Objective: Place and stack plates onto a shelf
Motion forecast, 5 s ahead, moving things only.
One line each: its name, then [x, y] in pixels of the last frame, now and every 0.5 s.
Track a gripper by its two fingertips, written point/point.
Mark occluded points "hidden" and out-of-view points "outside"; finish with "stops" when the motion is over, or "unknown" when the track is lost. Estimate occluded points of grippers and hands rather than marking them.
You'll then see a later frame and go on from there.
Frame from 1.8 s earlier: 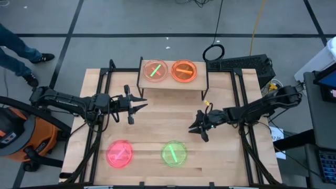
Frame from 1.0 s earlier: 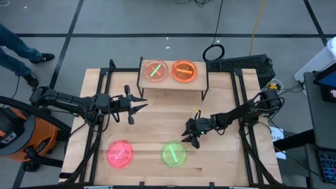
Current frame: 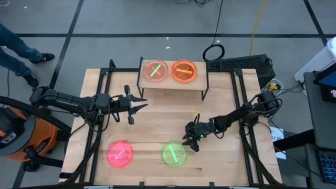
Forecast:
green plate: [174, 154] [176, 155] [178, 156] [181, 157] [181, 157] [181, 157] [181, 157] [181, 157] [179, 160] [184, 164] [184, 159]
robot's right gripper: [181, 143]/[181, 139] [182, 146]/[183, 142] [182, 146]/[183, 143] [182, 144]/[182, 144] [177, 137]/[177, 137] [182, 142]/[182, 140] [185, 145]/[186, 140] [187, 151]/[188, 147] [187, 151]/[187, 149] [187, 149]/[187, 149] [183, 139]/[183, 139]

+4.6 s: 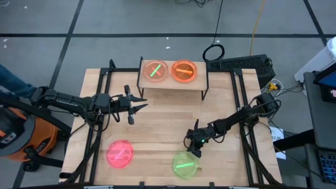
green plate: [185, 165] [184, 157] [184, 157] [184, 157] [184, 157] [183, 157] [182, 157] [181, 157] [181, 154] [185, 139] [181, 123]
robot's right gripper: [187, 149]/[187, 149] [183, 136]/[183, 136] [186, 141]/[186, 141] [192, 155]/[190, 150] [197, 161]/[194, 153] [198, 160]/[194, 153] [197, 160]/[193, 153] [194, 160]/[191, 153] [192, 157]/[191, 155] [189, 154]/[189, 154] [186, 145]/[186, 145]

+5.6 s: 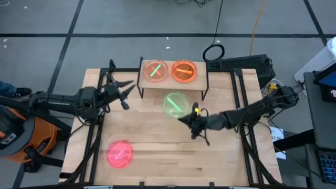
green plate: [176, 105] [169, 81] [159, 69] [155, 68] stops
robot's left gripper: [134, 81]/[136, 85] [132, 76]/[134, 80] [130, 72]/[132, 75] [130, 72]/[132, 75] [130, 72]/[132, 76] [130, 73]/[132, 76] [130, 73]/[132, 76] [132, 78]/[134, 81] [138, 89]/[139, 93] [136, 102]/[137, 106] [135, 104]/[136, 108]
robot's right gripper: [178, 118]/[178, 118] [171, 93]/[171, 93] [160, 80]/[160, 80] [156, 76]/[156, 76] [156, 76]/[156, 76] [156, 76]/[156, 74] [156, 75]/[157, 72] [164, 73]/[165, 69] [203, 83]/[204, 78] [217, 89]/[219, 84] [218, 89]/[219, 85]

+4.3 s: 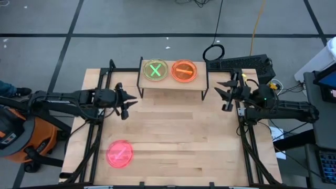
robot's left gripper: [137, 98]/[138, 101] [136, 104]/[136, 107] [135, 107]/[135, 112] [134, 111]/[135, 118] [126, 115]/[127, 122] [125, 117]/[127, 123] [125, 118]/[128, 124] [123, 125]/[125, 131] [123, 135]/[124, 141] [123, 139]/[123, 145] [123, 139]/[123, 142]

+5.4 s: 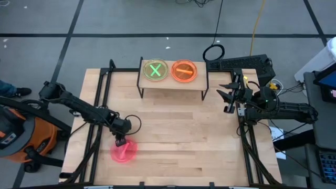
pink plate: [124, 150] [138, 143] [143, 133] [151, 102] [158, 74] [158, 64] [155, 62] [155, 65] [156, 65] [159, 65] [159, 67]
robot's left gripper: [124, 138]/[124, 139] [134, 131]/[134, 131] [137, 121]/[137, 121] [144, 92]/[144, 92] [149, 65]/[149, 65] [145, 58]/[145, 58] [143, 56]/[143, 56] [144, 59]/[144, 59] [145, 58]/[145, 59] [148, 59]/[148, 59] [147, 61]/[147, 61]

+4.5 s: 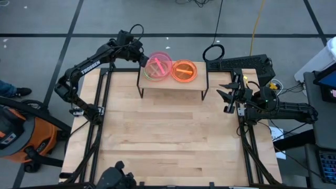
pink plate: [159, 65] [159, 67] [158, 69] [157, 70] [155, 69] [154, 69] stops
robot's left gripper: [148, 59]/[148, 59] [147, 61]/[147, 61] [147, 60]/[148, 61] [155, 65]/[156, 66] [157, 70]/[158, 72] [150, 65]/[151, 67] [154, 63]/[155, 65] [154, 55]/[155, 57] [154, 58]/[155, 61] [137, 57]/[137, 60] [127, 66]/[127, 68]
robot's right gripper: [218, 89]/[219, 85] [218, 89]/[219, 85] [218, 89]/[219, 85] [218, 89]/[219, 85] [218, 89]/[219, 85] [218, 89]/[219, 85] [218, 89]/[219, 85] [218, 89]/[219, 85] [221, 88]/[222, 83] [224, 87]/[225, 83] [229, 87]/[230, 83]

